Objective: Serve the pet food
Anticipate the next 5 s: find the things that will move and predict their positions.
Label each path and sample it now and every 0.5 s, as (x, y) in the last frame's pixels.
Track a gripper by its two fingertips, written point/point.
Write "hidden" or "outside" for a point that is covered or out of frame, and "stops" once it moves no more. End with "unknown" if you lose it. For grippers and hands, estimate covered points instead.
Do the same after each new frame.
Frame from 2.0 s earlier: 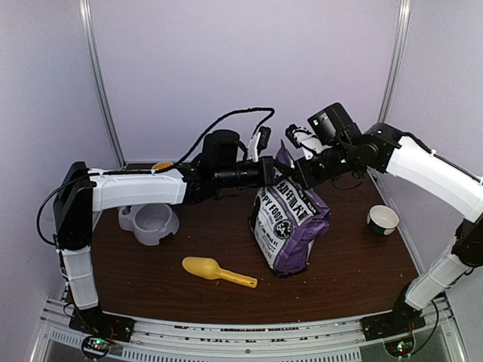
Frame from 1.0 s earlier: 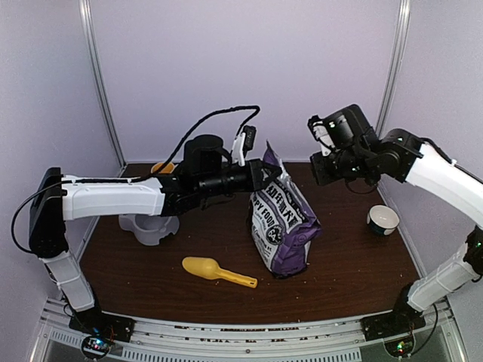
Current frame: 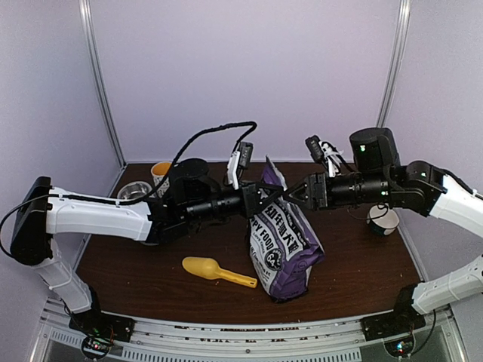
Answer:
right gripper: (283, 197)/(284, 194) (279, 201)/(280, 198) (284, 198)/(284, 195) (290, 194)/(290, 191) (306, 179)/(305, 176) (301, 188)/(299, 185) (285, 206)/(286, 201) (292, 198)/(293, 194) (300, 188)/(301, 186) (288, 177)/(289, 175) (285, 177)/(287, 175)

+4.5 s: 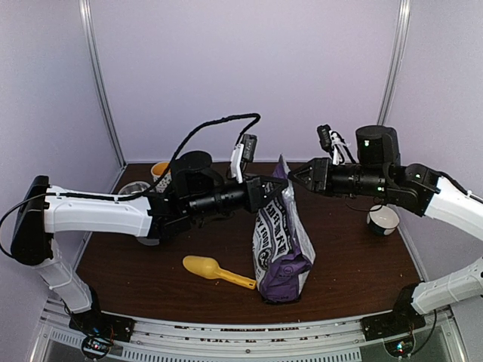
left gripper: (288, 184)/(287, 182) (287, 183)/(285, 180) (286, 182)/(284, 179) (287, 167)/(286, 163) (295, 188)/(292, 184) (293, 194)/(291, 191) (292, 198)/(291, 195) (295, 197)/(294, 195) (300, 195)/(299, 193) stops
right gripper: (288, 176)/(288, 174) (285, 177)/(286, 175) (283, 178)/(285, 175) (284, 178)/(286, 175) (287, 178)/(288, 175) (290, 179)/(292, 176) (295, 181)/(297, 178) (299, 184)/(300, 181) (301, 186)/(303, 183) (300, 193)/(301, 190) (298, 201)/(298, 197)

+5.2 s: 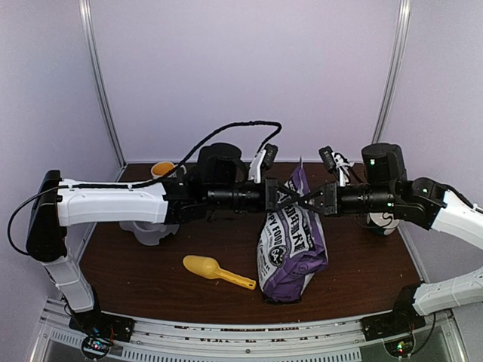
right gripper: (297, 203)/(298, 199) (301, 202)/(302, 199) (305, 201)/(306, 198) (313, 200)/(314, 197) (322, 197)/(322, 194) (312, 190)/(314, 187) (307, 189)/(309, 185) (307, 189)/(308, 185) (306, 189)/(307, 185) (309, 196)/(311, 193) (324, 207)/(324, 204)

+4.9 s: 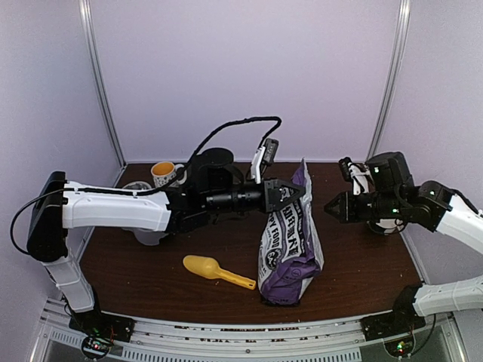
purple and white pet food bag: (291, 244) (291, 244) (292, 244) (292, 244) (293, 244) (293, 244) (293, 244) (293, 244) (293, 244) (301, 243) (308, 242)
left gripper: (306, 192)/(304, 189) (306, 192)/(305, 189) (307, 192)/(305, 189) (302, 190)/(300, 187) (286, 184)/(282, 181) (274, 191)/(270, 188) (268, 201)/(263, 197) (264, 201)/(259, 196) (263, 201)/(258, 197) (270, 196)/(265, 192) (286, 207)/(276, 196)
right gripper: (325, 210)/(325, 207) (320, 187)/(322, 184) (313, 189)/(315, 187) (314, 192)/(315, 189) (327, 195)/(328, 192) (326, 200)/(327, 197) (314, 200)/(316, 197) (308, 199)/(310, 195) (309, 201)/(311, 197) (324, 202)/(325, 198) (339, 202)/(338, 197)

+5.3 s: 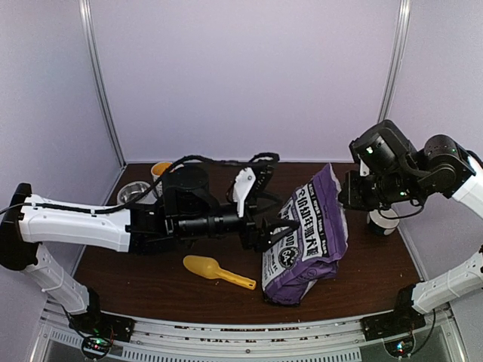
purple and white pet food bag: (306, 241) (299, 241) (281, 241) (269, 242) (269, 242) stops
left gripper: (300, 224)/(282, 201) (309, 285)/(289, 253) (284, 285)/(268, 257) (269, 281)/(256, 257) (271, 271)/(260, 249) (273, 261)/(263, 241) (275, 250)/(266, 234) (277, 240)/(269, 226) (279, 230)/(273, 218) (281, 220)/(276, 210) (283, 209)/(279, 202)
right gripper: (339, 199)/(339, 195) (327, 197)/(328, 194) (313, 194)/(315, 190) (304, 191)/(306, 188) (302, 191)/(304, 188) (300, 190)/(302, 187) (298, 190)/(300, 187) (297, 189)/(298, 186) (295, 188)/(296, 185) (293, 188)/(294, 185) (291, 187)/(292, 184)

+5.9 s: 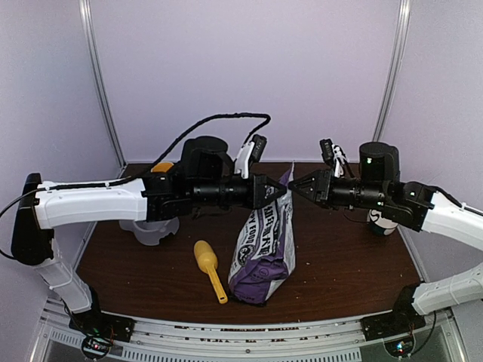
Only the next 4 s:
right gripper: (288, 186)/(289, 183) (285, 186)/(287, 183) (283, 186)/(285, 183) (283, 188)/(285, 185) (299, 203)/(300, 200) (294, 197)/(296, 194) (284, 185)/(285, 181) (279, 186)/(281, 182) (275, 187)/(277, 183)

